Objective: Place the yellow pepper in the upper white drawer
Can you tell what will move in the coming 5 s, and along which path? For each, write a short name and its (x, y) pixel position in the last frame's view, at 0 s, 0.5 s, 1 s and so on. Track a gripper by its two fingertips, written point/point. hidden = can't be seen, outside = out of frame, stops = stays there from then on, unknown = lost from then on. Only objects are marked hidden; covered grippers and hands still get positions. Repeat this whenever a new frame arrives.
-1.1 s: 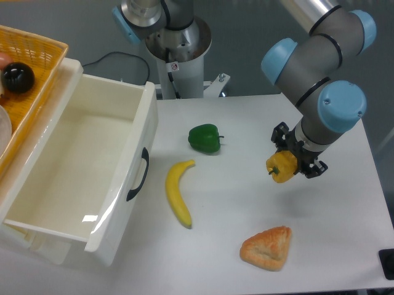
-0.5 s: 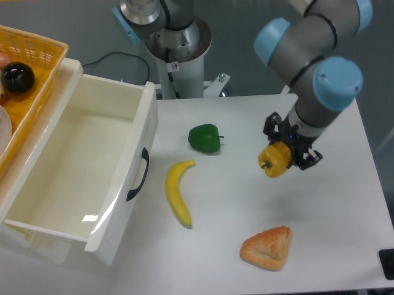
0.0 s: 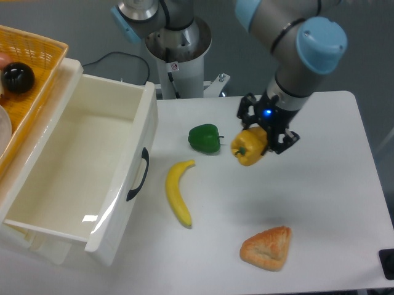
yellow bell pepper: (249, 146) (204, 144) (167, 135) (126, 136) (90, 148) (83, 150) (82, 156) (80, 160) (84, 169) (88, 179) (87, 179)
gripper: (254, 144)/(249, 139) (207, 144)/(202, 139) (172, 135)/(165, 130) (134, 134)/(127, 129) (95, 149)/(88, 143) (90, 150)/(85, 144) (89, 157)/(85, 150) (90, 162)/(85, 153) (92, 172)/(80, 147) (92, 178)/(78, 149) (103, 183)/(83, 154)

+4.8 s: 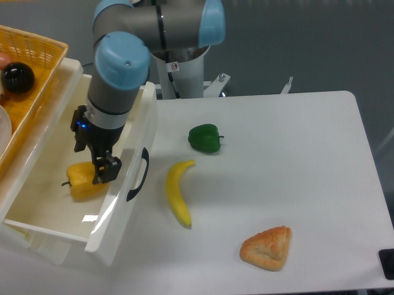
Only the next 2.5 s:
gripper: (96, 180)/(79, 151) (113, 181)/(87, 153) (158, 181)/(120, 157) (207, 180)/(168, 163) (247, 175)/(216, 156) (272, 179)/(246, 157)

